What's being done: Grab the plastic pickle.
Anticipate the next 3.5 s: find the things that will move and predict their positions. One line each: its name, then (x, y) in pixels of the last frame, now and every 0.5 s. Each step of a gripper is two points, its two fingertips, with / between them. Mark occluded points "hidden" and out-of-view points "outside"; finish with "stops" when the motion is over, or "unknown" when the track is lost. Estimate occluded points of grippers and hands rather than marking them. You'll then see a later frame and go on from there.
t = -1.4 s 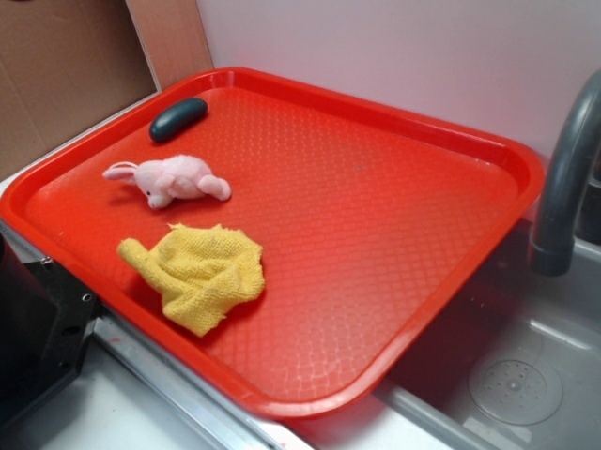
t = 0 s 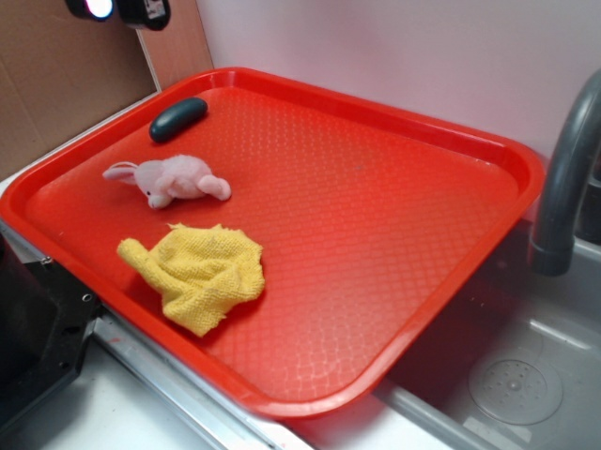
dark green plastic pickle: (177, 119) (177, 119) (177, 119) (177, 119) (177, 119) (175, 118) (175, 90) (183, 15)
robot's right gripper: (109, 22)/(155, 30) (139, 39)/(179, 49) (161, 73)/(200, 83) (157, 108)/(197, 119) (157, 133)/(196, 146) (163, 138)/(190, 146) (161, 111)/(190, 122) (170, 24)/(204, 33)

